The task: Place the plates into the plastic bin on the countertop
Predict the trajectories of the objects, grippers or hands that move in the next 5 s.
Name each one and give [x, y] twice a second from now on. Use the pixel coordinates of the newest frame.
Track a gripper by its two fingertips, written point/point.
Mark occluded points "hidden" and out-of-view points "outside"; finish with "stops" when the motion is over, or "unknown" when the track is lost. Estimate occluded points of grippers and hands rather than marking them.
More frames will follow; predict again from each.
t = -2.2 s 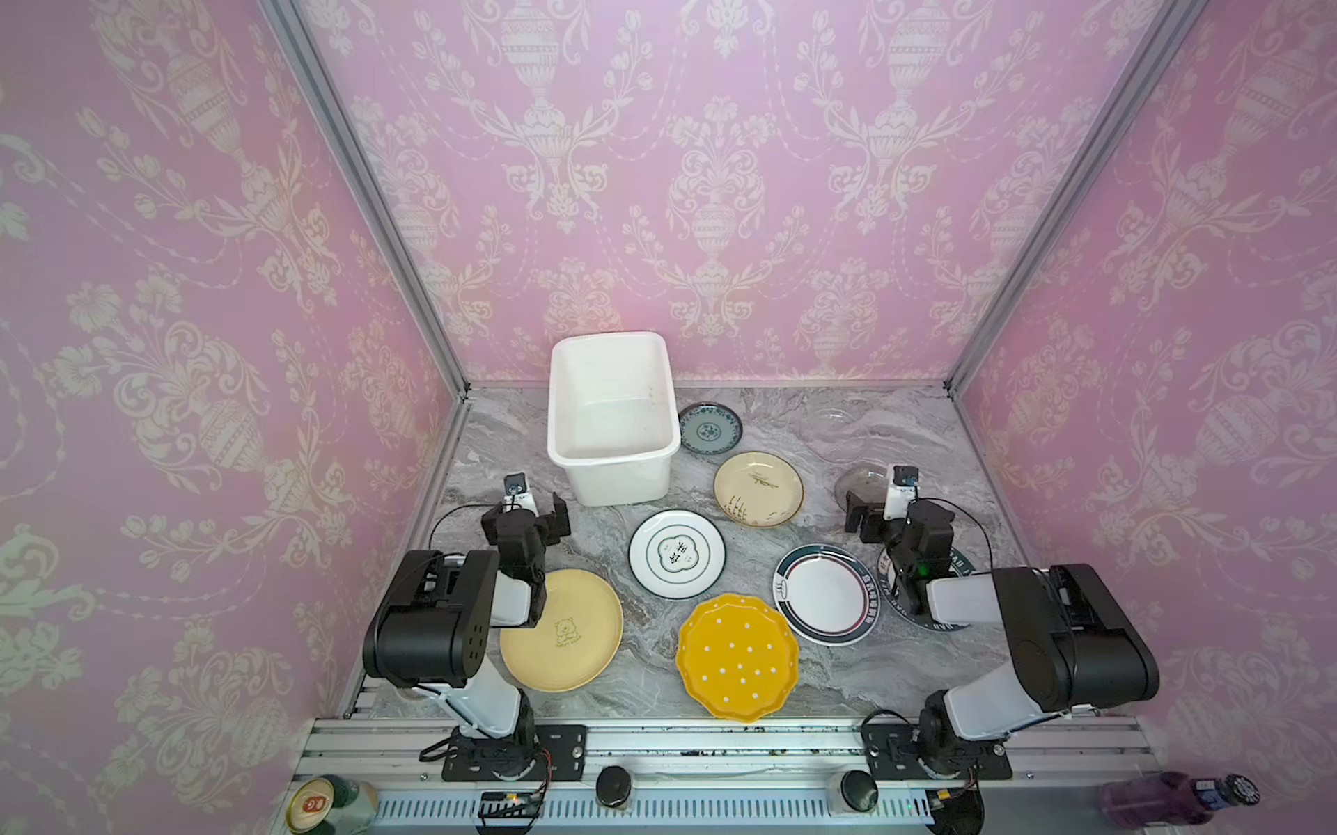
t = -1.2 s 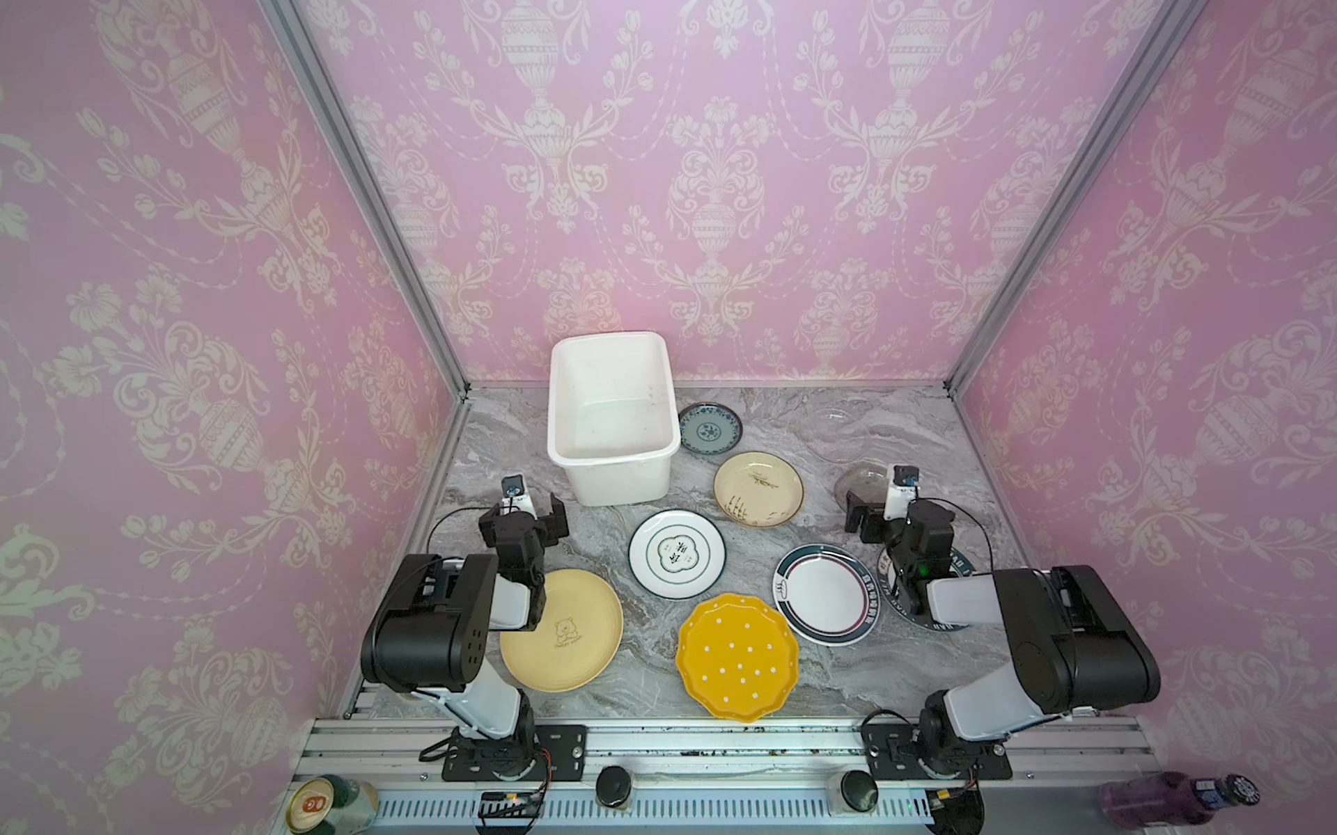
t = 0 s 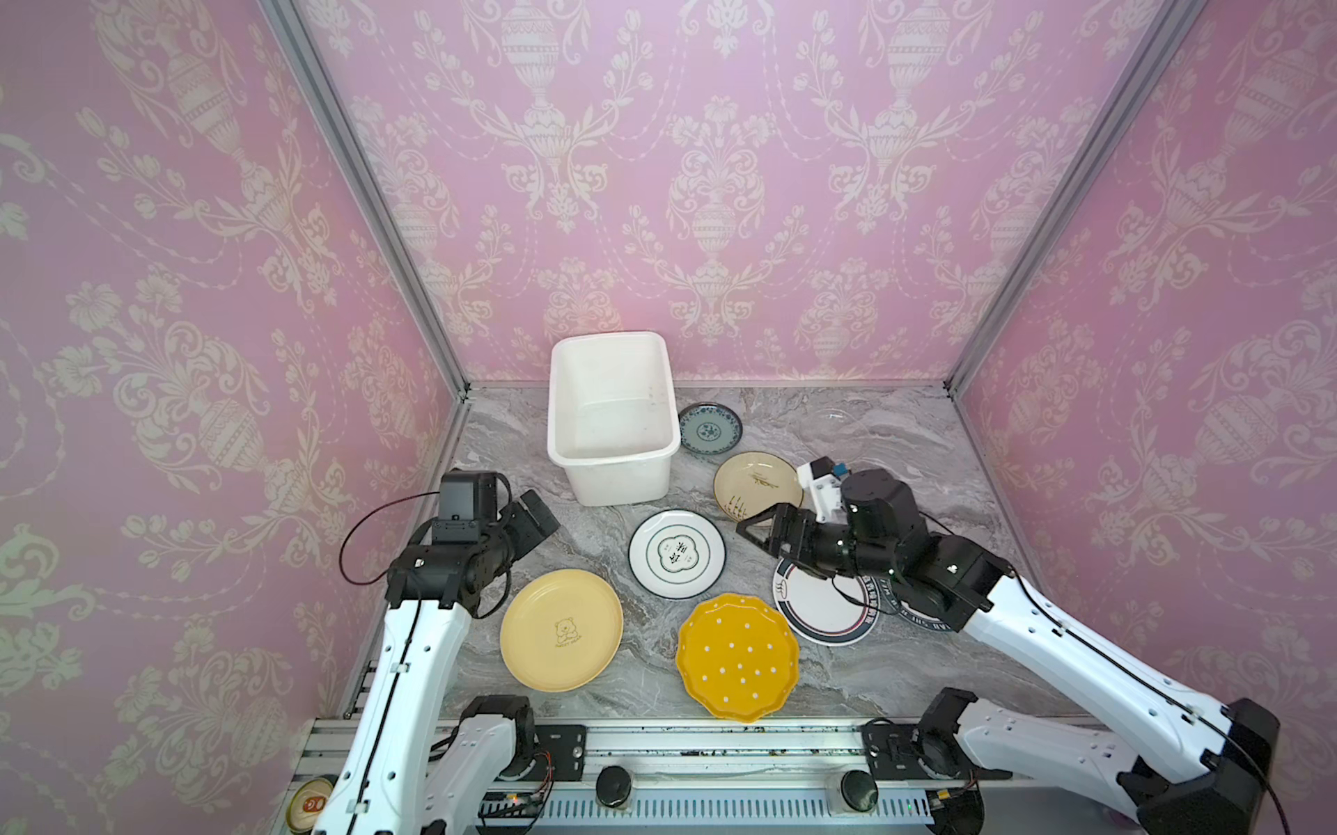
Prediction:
pale yellow plate: [560, 630] [560, 630] [560, 630] [560, 630] [558, 630] [553, 628] [559, 624] [587, 590] [627, 442] [631, 394] [623, 393]
robot's left gripper: [501, 550]/[548, 512] [481, 602]/[526, 555] [476, 621]/[514, 572] [482, 630]/[518, 584] [496, 628]/[527, 585] [497, 628]/[527, 585] [499, 620]/[528, 576] [487, 560]/[512, 508] [494, 476]/[526, 429] [523, 466]/[562, 432] [541, 416]/[577, 392]
robot's right gripper: [739, 526]/[771, 543] [610, 611]/[653, 614] [587, 639]/[629, 642] [584, 634]/[625, 641] [580, 627]/[614, 637] [577, 613]/[596, 618] [604, 615]/[608, 616] [634, 577]/[638, 576] [689, 440]/[693, 441] [678, 395]/[681, 396] [666, 386]/[669, 388]

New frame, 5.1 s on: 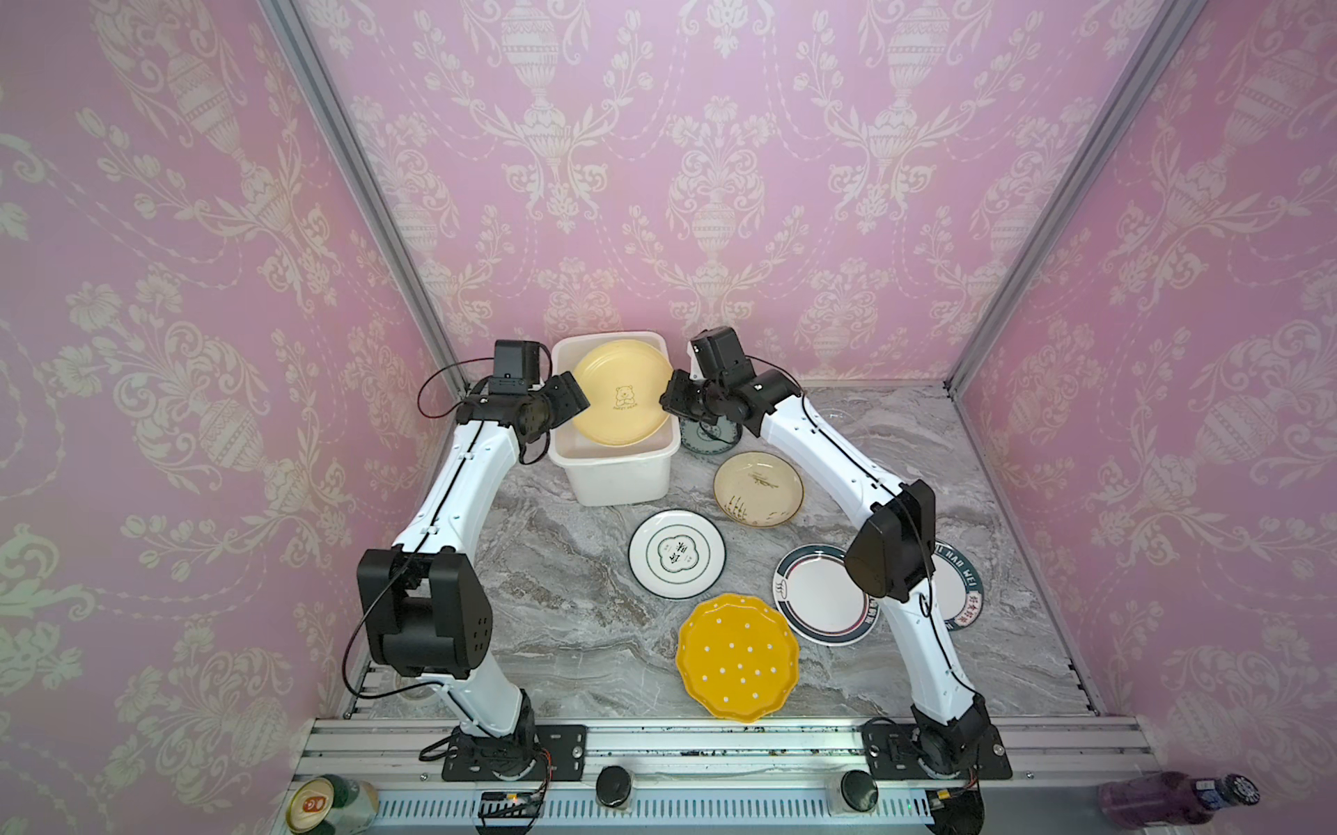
pale yellow plate: [621, 392] [623, 384] [627, 380] [626, 392] [625, 404] [620, 424] [619, 435] stops
robot's left gripper: [546, 416]/[581, 394] [556, 408]/[578, 394] [573, 388]/[577, 386] [560, 403]/[562, 402] [567, 397]/[570, 396] [577, 417]/[580, 417] [577, 429]/[588, 426] [561, 433]/[594, 428] [542, 403]/[587, 394] [557, 468]/[610, 454] [594, 589]/[645, 577]
robot's right gripper: [663, 397]/[666, 398] [662, 394]/[665, 396] [666, 391]/[668, 393] [680, 378]/[698, 393] [723, 378]/[742, 394] [731, 398]/[750, 413] [738, 393]/[756, 409] [737, 392]/[756, 407] [744, 407]/[768, 422] [734, 480]/[766, 488] [772, 616]/[810, 619]

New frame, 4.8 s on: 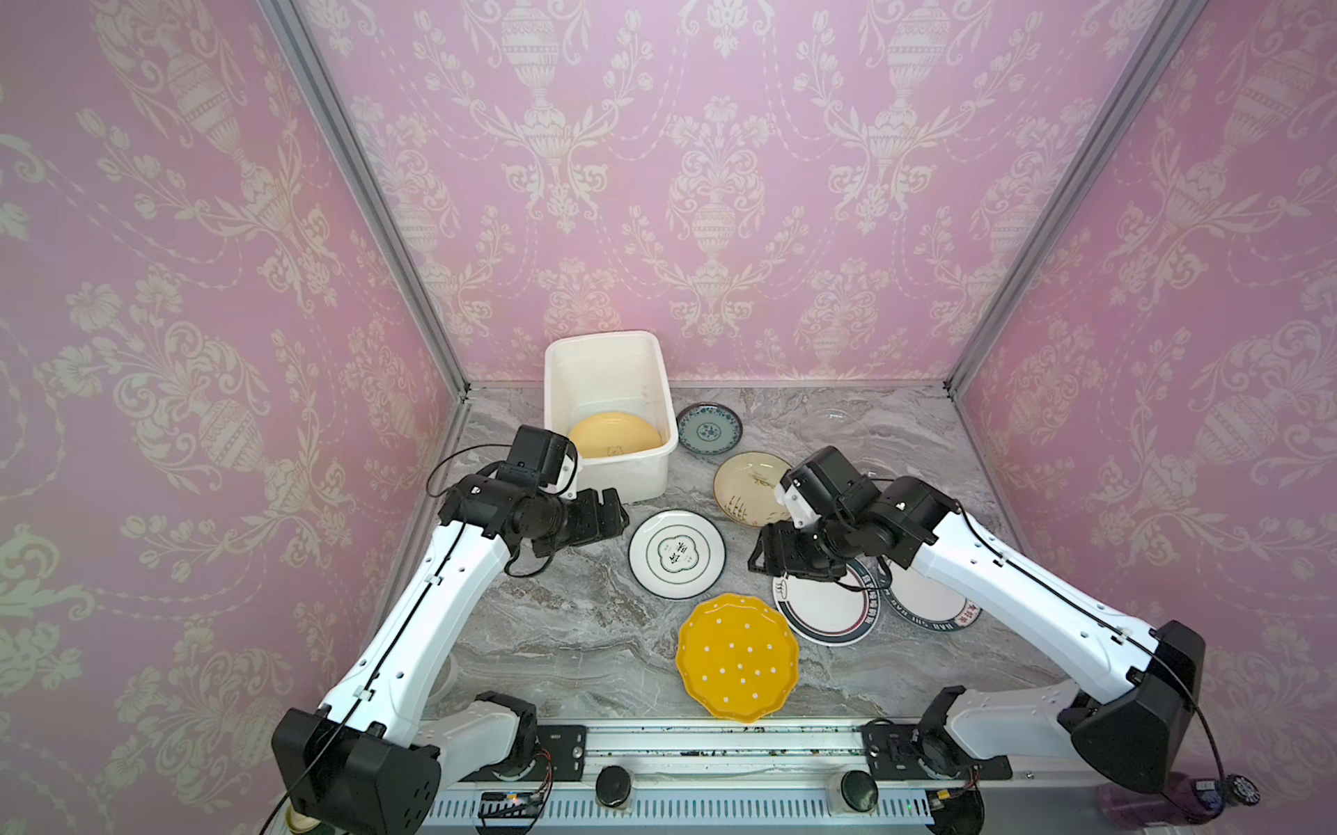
orange polka-dot plate: [737, 655] [737, 655] [737, 655] [733, 655] [714, 656] [701, 658] [695, 658] [692, 658] [682, 659] [678, 656] [685, 649]
robot's left gripper: [577, 537]/[628, 522] [607, 609]/[657, 603] [638, 617]/[685, 618] [641, 621]/[684, 623] [647, 618]/[686, 619] [635, 640]/[673, 637] [640, 653]/[673, 647] [635, 658]/[662, 653] [625, 666]/[651, 662] [622, 668]/[649, 664] [633, 663]/[659, 659]
robot's right gripper: [751, 565]/[787, 569] [779, 640]/[819, 644] [769, 649]/[807, 658] [756, 652]/[793, 662] [733, 651]/[768, 659] [722, 655]/[755, 663] [716, 654]/[749, 662] [713, 652]/[742, 660] [706, 649]/[730, 657] [691, 638]/[709, 645] [697, 632]/[705, 635]

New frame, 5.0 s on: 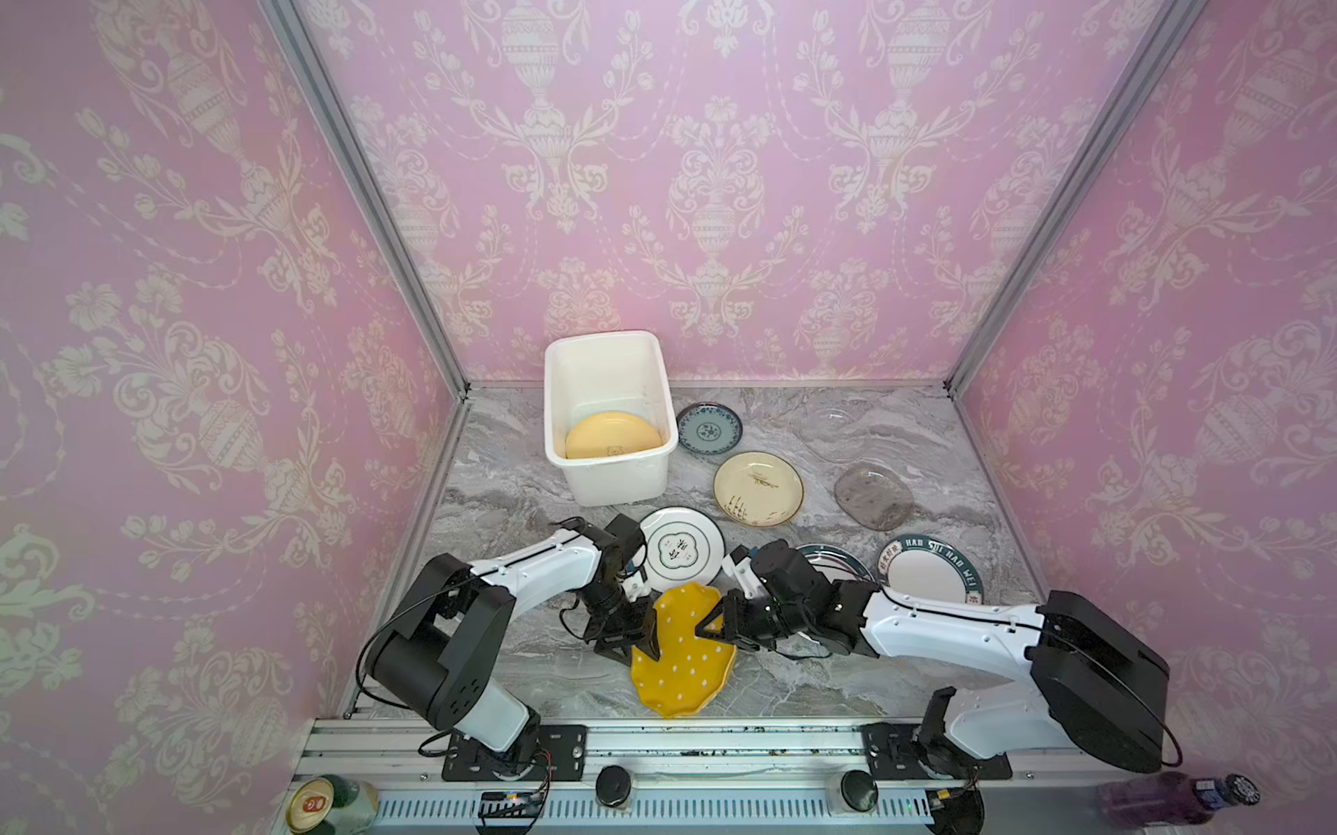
orange polka-dot plate: [683, 649] [714, 636] [748, 583] [721, 543] [721, 531] [727, 526] [732, 524] [729, 517] [675, 447] [612, 413] [601, 408]
robot's left gripper: [632, 664]/[658, 660] [641, 639]/[676, 635] [656, 543]/[696, 546] [677, 522]/[704, 510] [685, 523]/[699, 513] [688, 508]/[695, 502] [692, 512]/[698, 507] [686, 505]/[693, 500] [626, 444]/[633, 436] [569, 410]/[577, 403] [558, 394]/[567, 388]
robot's right gripper: [695, 631]/[703, 635] [730, 626]/[739, 629] [772, 568]/[779, 572] [741, 529]/[747, 533] [742, 516]/[746, 521] [750, 515]/[753, 520] [756, 504]/[769, 520] [768, 490]/[783, 512] [804, 492]/[823, 513] [798, 515]/[818, 537] [783, 524]/[804, 547]

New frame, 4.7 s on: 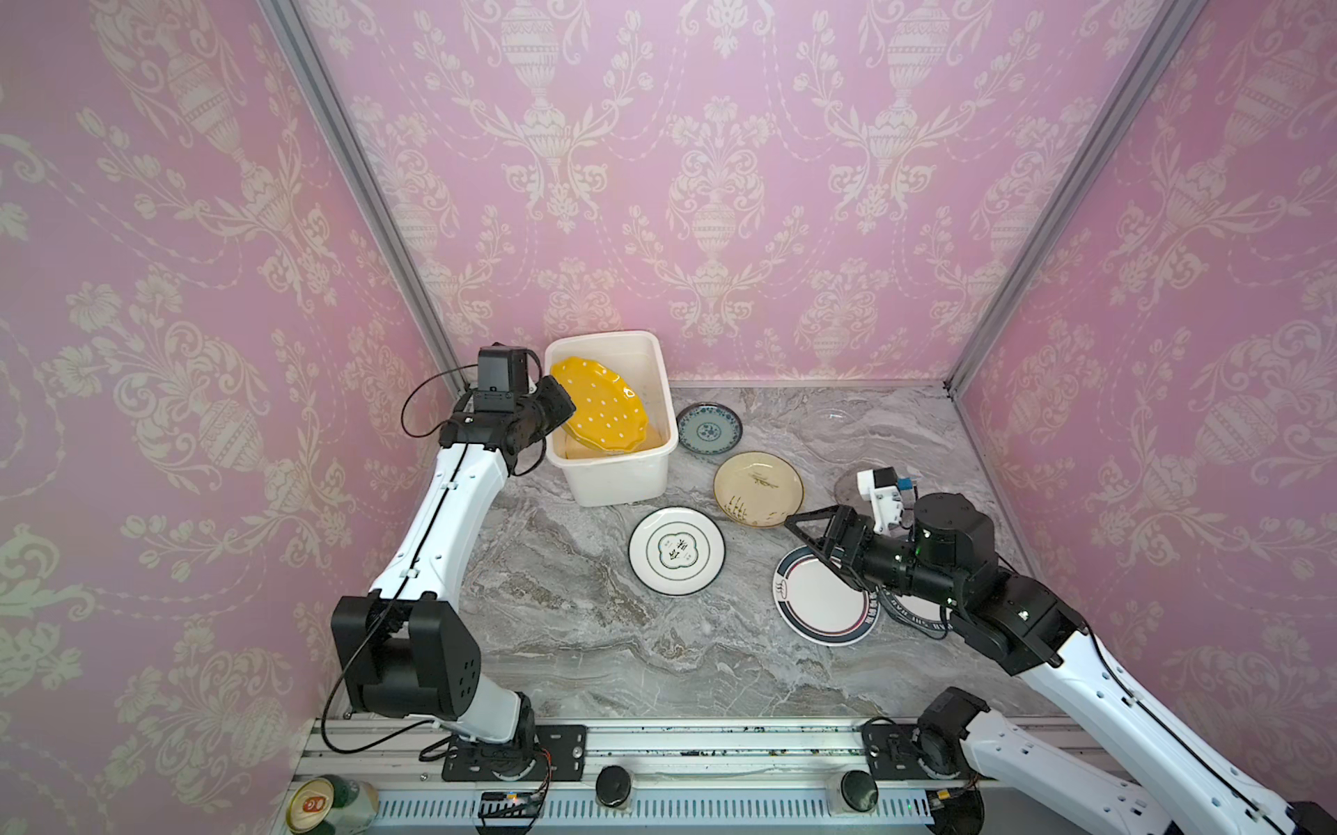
orange polka-dot plate: [598, 405] [604, 410] [610, 418] [610, 430] [610, 430] [610, 431] [611, 435] [610, 441] stops
robot's left gripper: [559, 404]/[568, 397] [559, 399]/[568, 394] [587, 408]/[596, 403] [590, 425]/[599, 421] [592, 425]/[601, 421] [589, 428]/[602, 423] [581, 436]/[598, 432] [571, 447]/[600, 443] [561, 448]/[604, 444] [543, 411]/[595, 403] [524, 395]/[584, 386]

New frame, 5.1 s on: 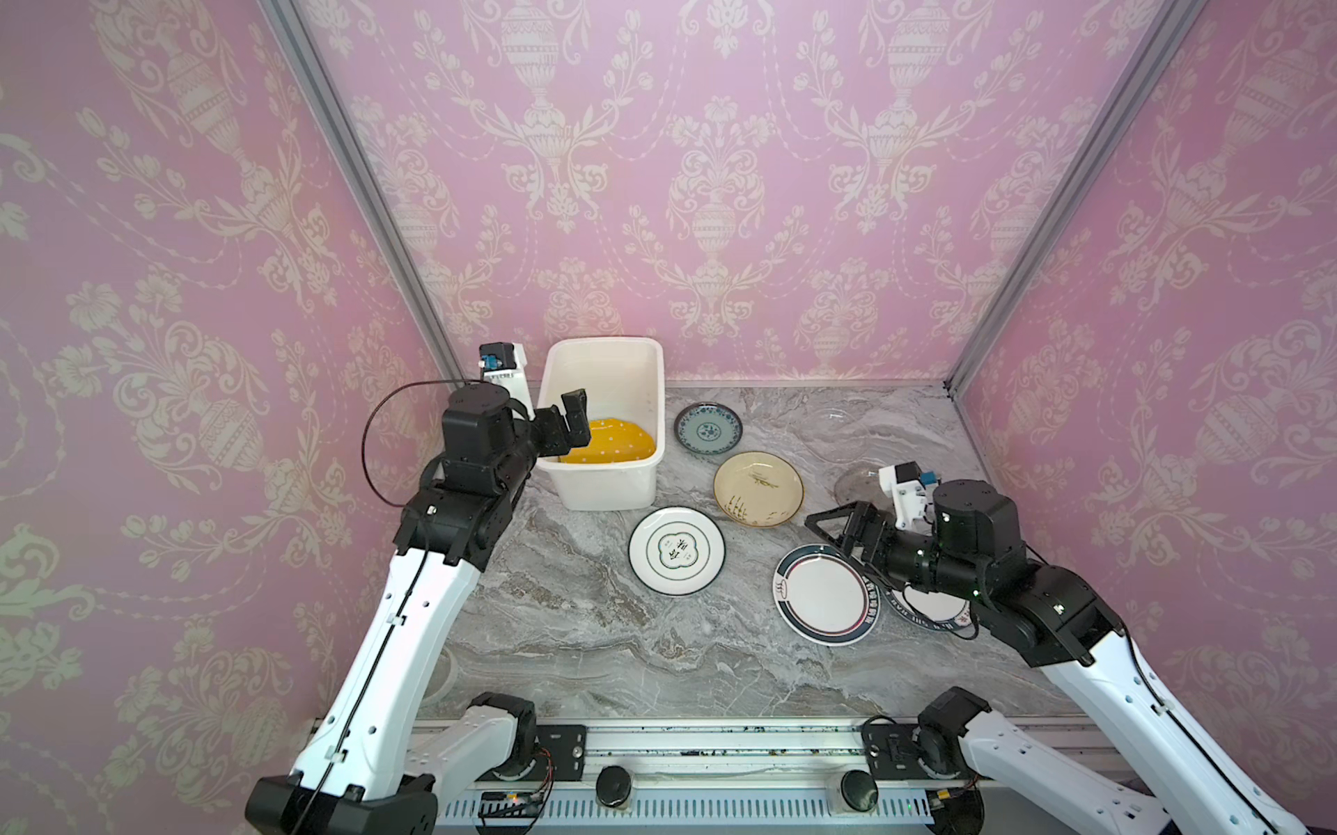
white plate with green and red rim: [825, 595] [825, 595] [825, 595] [825, 595] [825, 595] [825, 595] [822, 590] [816, 577] [816, 566] [821, 557] [825, 535]
robot's left gripper: [523, 401]/[584, 395] [599, 472]/[642, 464] [698, 554]/[742, 548] [738, 573]/[782, 558] [749, 585]/[791, 563] [761, 588]/[796, 566] [772, 586]/[795, 572] [773, 587]/[794, 574] [773, 589]/[795, 576] [780, 582]/[797, 573] [784, 547]/[793, 542]
robot's right gripper: [808, 521]/[834, 545] [817, 544]/[857, 565] [869, 554]/[905, 593] [855, 585]/[892, 628] [846, 589]/[881, 631] [837, 584]/[870, 624] [835, 582]/[863, 616] [840, 576]/[856, 596] [846, 586]/[848, 590] [852, 590]/[853, 591] [858, 563]/[858, 564]

